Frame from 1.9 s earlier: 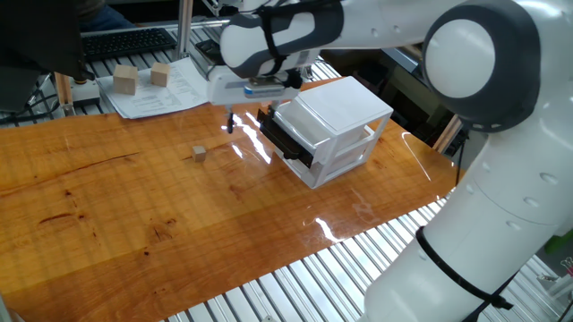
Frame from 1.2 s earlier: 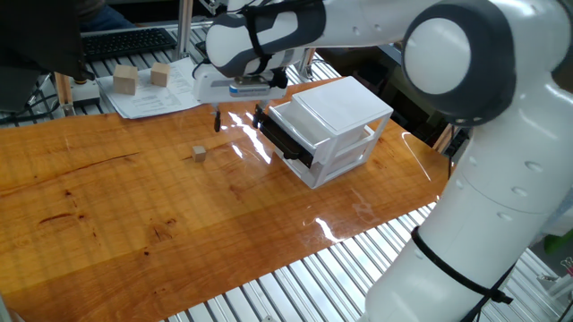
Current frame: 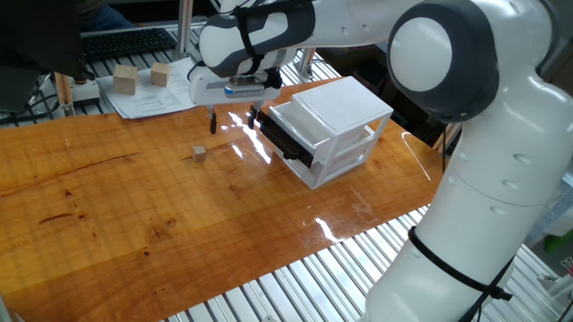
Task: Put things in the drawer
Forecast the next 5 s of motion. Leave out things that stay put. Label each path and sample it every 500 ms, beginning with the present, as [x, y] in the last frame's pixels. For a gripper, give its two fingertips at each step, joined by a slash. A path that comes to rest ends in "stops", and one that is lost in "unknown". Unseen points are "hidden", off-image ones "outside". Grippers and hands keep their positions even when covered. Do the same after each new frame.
gripper: [248, 128]/[215, 132] [248, 128]/[215, 132] [243, 128]/[211, 132] [232, 132]/[199, 135] [227, 134]/[194, 136] [226, 135]/[193, 137] [217, 137]/[185, 138] [216, 139]/[183, 141] [214, 140]/[182, 144] [212, 143]/[181, 147] [212, 145]/[181, 149]

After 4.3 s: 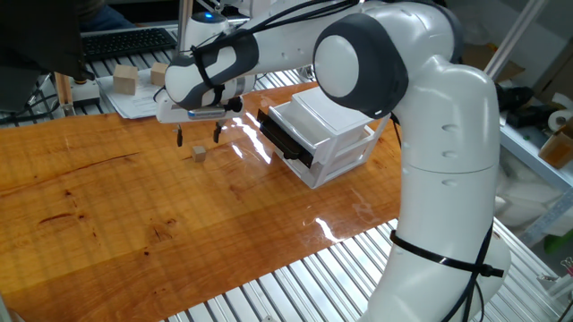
gripper: [213, 141]/[182, 145] [212, 143]/[181, 148] [212, 146]/[181, 151] [211, 148]/[180, 153] [211, 149]/[180, 155] [211, 150]/[181, 156] [211, 150]/[182, 156] [211, 150]/[182, 156] [211, 150]/[182, 156] [201, 152]/[193, 154] [203, 148]/[194, 149]

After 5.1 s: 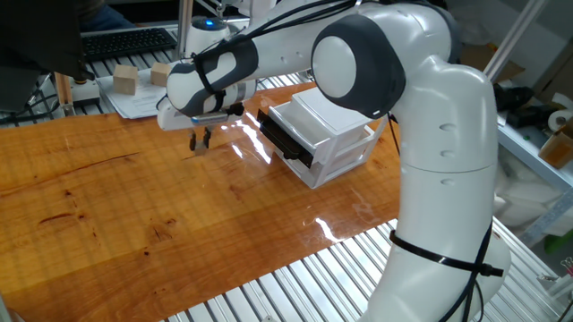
small wooden cube: [201, 148] [204, 140] [206, 138] [213, 131] [220, 124] [228, 119] [231, 117] [231, 117] [232, 116] [236, 114] [248, 108]
gripper: [203, 147]/[195, 148] [208, 139]/[199, 140] [211, 135]/[202, 137] [220, 125]/[211, 127] [222, 124]/[213, 126] [233, 115]/[224, 116] [235, 114]/[226, 116] [235, 114]/[226, 115] [235, 114]/[225, 115] [238, 111]/[229, 112] [245, 109]/[236, 110]

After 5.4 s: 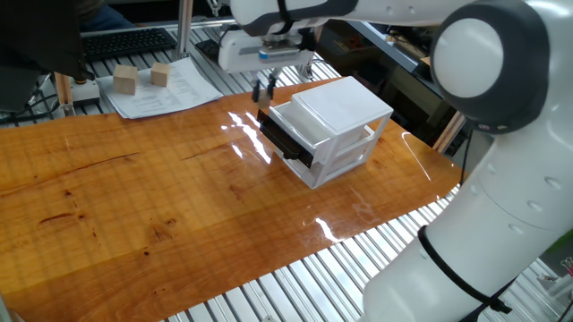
small wooden cube: [263, 102] [271, 102] [281, 103] [287, 106] [287, 106] [287, 106] [291, 109] [297, 114] [302, 118] stops
gripper: [266, 98]/[257, 100] [279, 98]/[270, 100] [288, 101]/[280, 103] [292, 103]/[284, 106] [292, 104]/[284, 106] [292, 104]/[284, 106] [298, 107]/[290, 109] [304, 111]/[296, 113] [307, 116]/[300, 119] stops

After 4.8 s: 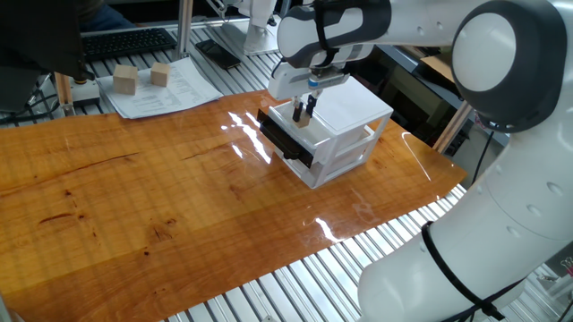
small wooden cube: [302, 120] [302, 120] hidden [304, 140] stops
gripper: [306, 118]/[298, 120] [306, 118]/[298, 120] [306, 118]/[298, 120] [306, 118]/[298, 120] [316, 115]/[288, 123] [315, 114]/[286, 122] [311, 116]/[281, 124] [299, 117]/[268, 123] [295, 118]/[263, 122] stops

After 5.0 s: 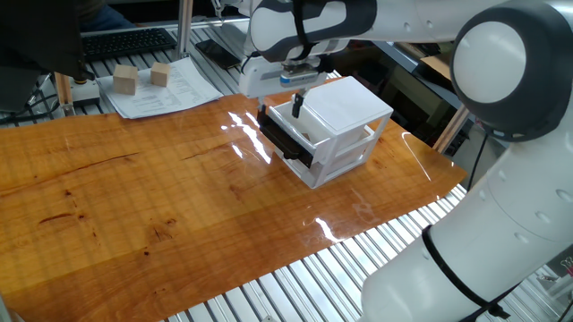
small wooden cube: [304, 140] [304, 140] [304, 140] [304, 140] [304, 140] [304, 140] [305, 139] [306, 139] [311, 137] [312, 136] [317, 133]
white drawer with black front: [314, 127] [314, 127] [314, 127] [314, 127] [314, 127] [314, 127] [315, 127] [317, 126] [322, 123] [324, 123] [329, 121]
gripper: [292, 117]/[263, 125] [282, 123]/[251, 129] [272, 130]/[240, 135] [267, 133]/[235, 138] [263, 137]/[231, 142] [264, 139]/[231, 145] [266, 141]/[234, 148] [269, 143]/[238, 150] [277, 140]/[246, 147] [279, 139]/[249, 147] [286, 136]/[256, 144]

